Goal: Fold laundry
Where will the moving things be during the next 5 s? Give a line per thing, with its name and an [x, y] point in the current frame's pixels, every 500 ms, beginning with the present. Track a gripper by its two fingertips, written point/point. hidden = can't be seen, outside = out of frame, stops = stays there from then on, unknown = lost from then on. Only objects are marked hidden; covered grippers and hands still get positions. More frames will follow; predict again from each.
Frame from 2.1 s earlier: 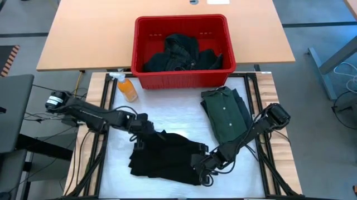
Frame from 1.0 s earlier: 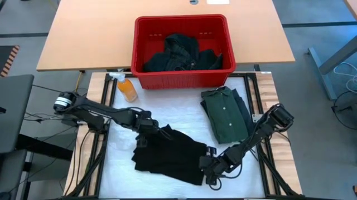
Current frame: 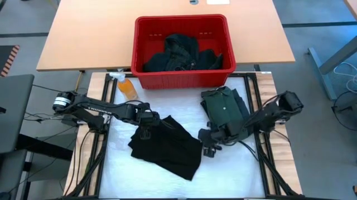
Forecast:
black garment: [166, 148] [167, 148] [171, 148] [174, 152] [173, 153] [162, 142] [160, 140] [159, 141] stops
left gripper: [159, 124]/[157, 127] [160, 122]/[157, 125] [161, 123]/[158, 129] [162, 150]/[156, 158] [161, 163]/[156, 168] [154, 163]/[149, 168] [154, 168]/[146, 175] [152, 171]/[145, 176] [143, 171]/[140, 174] [138, 165]/[136, 170] [140, 162]/[142, 171]
right gripper: [199, 139]/[200, 146] [202, 142]/[203, 146] [207, 148]/[208, 151] [208, 161]/[209, 164] [209, 165]/[211, 172] [187, 138]/[188, 145] [179, 125]/[181, 133] [177, 120]/[178, 127] [176, 123]/[177, 126] [181, 138]/[183, 143] [184, 134]/[186, 142]

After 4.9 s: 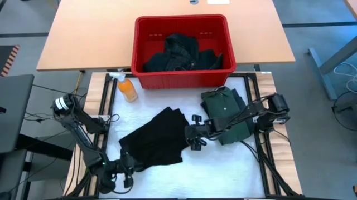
right gripper: [184, 134]/[186, 142] [186, 133]/[189, 140] [187, 134]/[190, 140] [187, 135]/[190, 141] [188, 135]/[190, 141] [192, 134]/[195, 142] [192, 136]/[195, 144] [190, 138]/[192, 145] [189, 139]/[191, 145] [188, 141]/[190, 145] [190, 139]/[193, 146]

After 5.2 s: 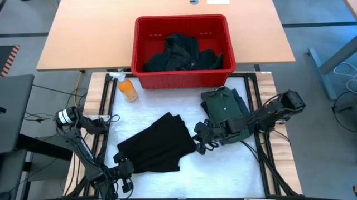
black garment: [157, 147] [157, 147] [157, 147] [158, 148] [161, 152] [164, 157] [166, 159] stops
left gripper: [134, 168]/[136, 171] [134, 168]/[136, 171] [134, 168]/[136, 171] [134, 169]/[136, 171] [134, 172]/[135, 174] [133, 175]/[134, 179] [133, 177]/[134, 185] [141, 178]/[142, 187] [140, 178]/[141, 185] [140, 179]/[140, 183] [138, 180]/[138, 183]
right gripper: [192, 137]/[196, 146] [189, 138]/[192, 147] [188, 142]/[190, 147] [191, 145]/[192, 148] [199, 148]/[200, 151] [203, 152]/[204, 154] [204, 156]/[205, 158] stops

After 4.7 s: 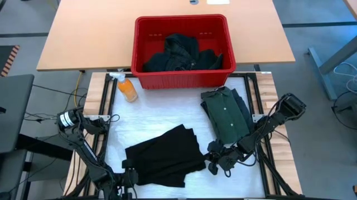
black garment: [166, 159] [166, 160] [165, 162] [164, 162] [163, 159] [163, 154] [163, 150] [165, 150] [167, 152] [168, 153] [163, 151]
left gripper: [139, 179]/[139, 182] [137, 181]/[137, 183] [137, 182]/[137, 184] [136, 180]/[136, 183] [136, 177]/[136, 179] [136, 171]/[137, 174] [137, 166]/[137, 168] [140, 166]/[140, 169] [145, 168]/[144, 171] [148, 168]/[146, 171] [147, 161]/[145, 164]
right gripper: [204, 156]/[205, 158] [204, 157]/[205, 159] [201, 155]/[202, 158] [192, 156]/[193, 159] [184, 157]/[185, 160] [184, 152]/[185, 155] [184, 147]/[185, 150] stops

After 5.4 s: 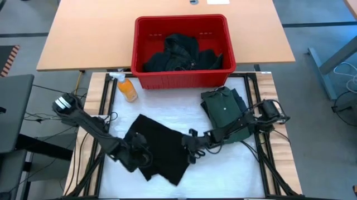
left gripper: [147, 157]/[144, 160] [154, 153]/[148, 159] [158, 135]/[152, 143] [161, 121]/[156, 127] [162, 117]/[158, 121] [162, 116]/[160, 118] stops
right gripper: [182, 146]/[184, 149] [189, 154]/[190, 158] [190, 156]/[192, 159] [191, 158]/[192, 161] [192, 161]/[194, 165] [195, 163]/[196, 168] [193, 162]/[194, 167] [192, 168]/[193, 174] [188, 167]/[190, 174] [185, 167]/[186, 173] [185, 173]/[185, 179]

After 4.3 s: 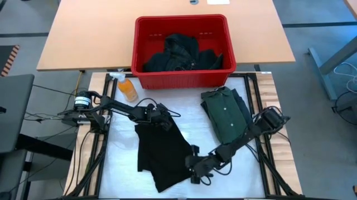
left gripper: [163, 116]/[161, 118] [163, 116]/[161, 118] [163, 116]/[161, 118] [163, 116]/[161, 118] [163, 115]/[161, 118] [163, 116]/[161, 119] [161, 125]/[158, 129] [160, 134]/[155, 140] stops
right gripper: [185, 165]/[187, 171] [185, 171]/[185, 177] [184, 176]/[184, 183] [182, 179]/[182, 186] [176, 175]/[178, 181] [183, 179]/[185, 183] [189, 174]/[190, 180] [196, 170]/[195, 177] [194, 169]/[195, 177] [195, 170]/[195, 178] [193, 168]/[193, 176]

